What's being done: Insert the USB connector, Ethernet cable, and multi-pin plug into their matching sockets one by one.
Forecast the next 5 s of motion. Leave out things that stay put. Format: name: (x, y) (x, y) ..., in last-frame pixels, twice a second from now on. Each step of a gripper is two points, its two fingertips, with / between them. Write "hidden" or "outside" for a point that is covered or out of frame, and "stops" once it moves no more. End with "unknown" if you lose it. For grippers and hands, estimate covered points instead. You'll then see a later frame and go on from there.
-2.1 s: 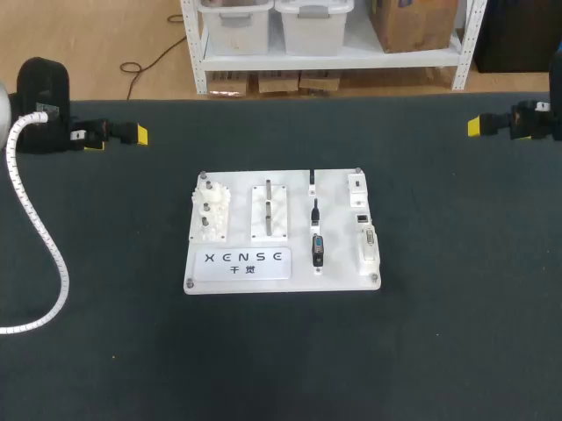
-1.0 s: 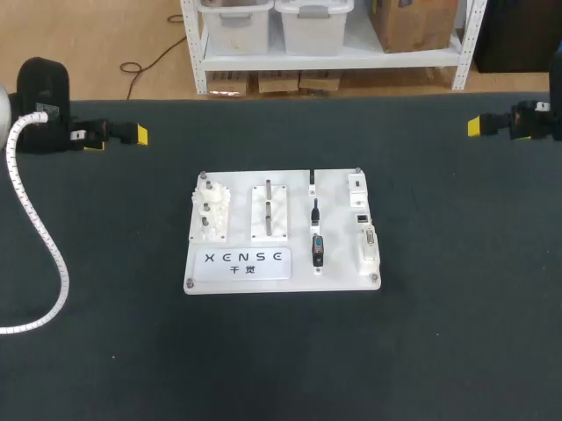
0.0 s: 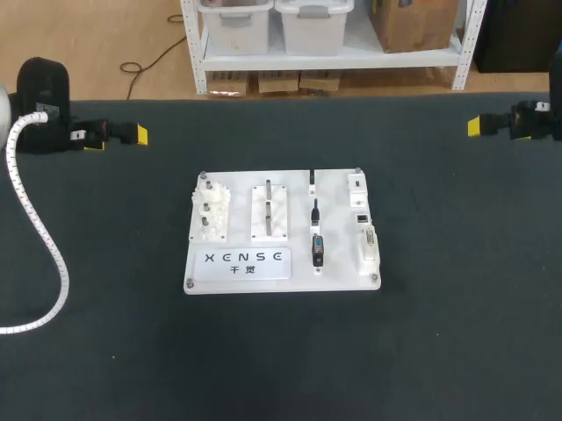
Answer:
robot's left gripper: (103, 145)/(143, 140) (103, 145)/(143, 140) (125, 127)/(161, 137) (148, 164)/(165, 195) (154, 169)/(156, 206) (165, 170)/(169, 207) stops
robot's right gripper: (472, 131)/(510, 134) (472, 131)/(510, 134) (471, 131)/(510, 134) (471, 131)/(510, 134) (471, 131)/(510, 134) (471, 131)/(510, 134) (471, 131)/(510, 134) (455, 132)/(494, 134) (352, 140)/(399, 144) (308, 168)/(359, 169) (300, 171)/(351, 165)

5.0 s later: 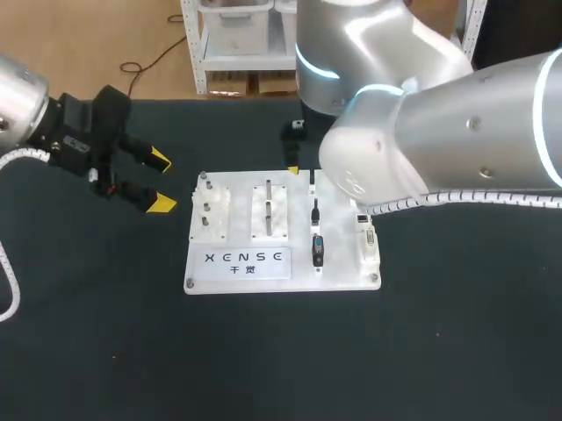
small black USB connector: (312, 177) (312, 177) (312, 177) (313, 177) (313, 177) (327, 170) (357, 167) (365, 177) stops
robot's right gripper: (300, 171)/(351, 165) (303, 176)/(354, 171) (298, 175)/(346, 174) (309, 178)/(331, 178) (315, 176)/(319, 176) (319, 157)/(324, 157) (359, 170)/(364, 170) (364, 177)/(369, 177) stops

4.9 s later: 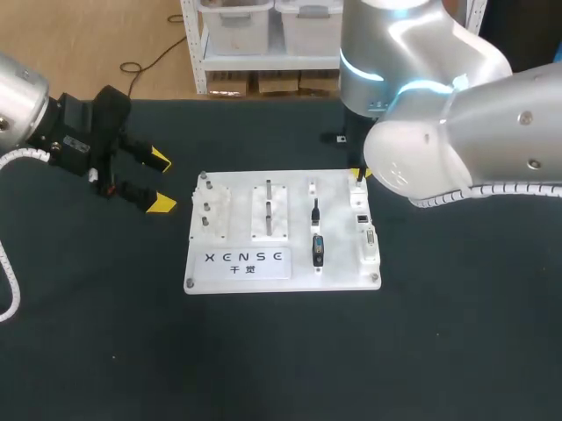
black Ethernet plug: (315, 211) (315, 211) (315, 211) (315, 211) (315, 211) (315, 211) (315, 211) (316, 208) (330, 199) (352, 193) (357, 197)
robot's right gripper: (362, 174)/(366, 174) (362, 174)/(366, 174) (364, 182)/(369, 182) (361, 182)/(366, 181) (351, 179)/(365, 178) (310, 182)/(361, 178) (308, 212)/(345, 209) (314, 216)/(321, 215) (325, 197)/(333, 197) (356, 200)/(364, 200) (364, 208)/(372, 207)

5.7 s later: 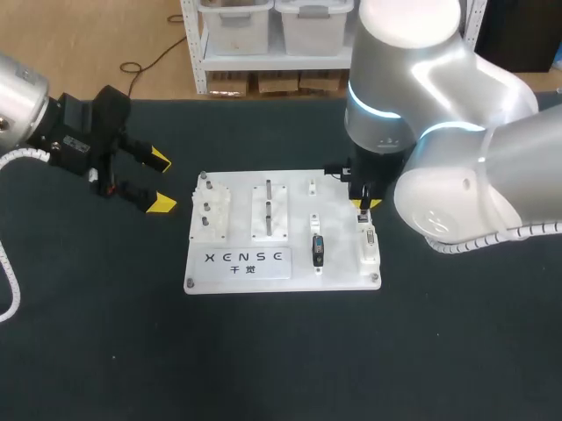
black and blue multi-pin plug: (318, 251) (318, 251) (318, 251) (318, 251) (318, 251) (318, 251) (318, 250) (330, 236) (346, 216) (373, 224) (374, 226)
robot's right gripper: (363, 204)/(370, 204) (364, 210)/(371, 210) (361, 212)/(369, 212) (326, 192)/(365, 191) (306, 232)/(361, 229) (297, 249)/(348, 244) (314, 254)/(325, 253) (315, 247)/(325, 246) (340, 218)/(351, 218) (370, 226)/(381, 225) (371, 228)/(381, 227)

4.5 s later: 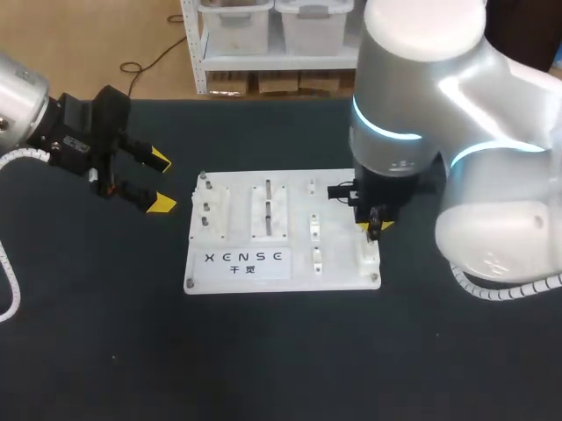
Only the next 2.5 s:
robot's right gripper: (371, 226)/(381, 226) (371, 228)/(381, 227) (369, 230)/(379, 229) (370, 230)/(380, 230) (367, 231)/(377, 230) (371, 239)/(381, 238)

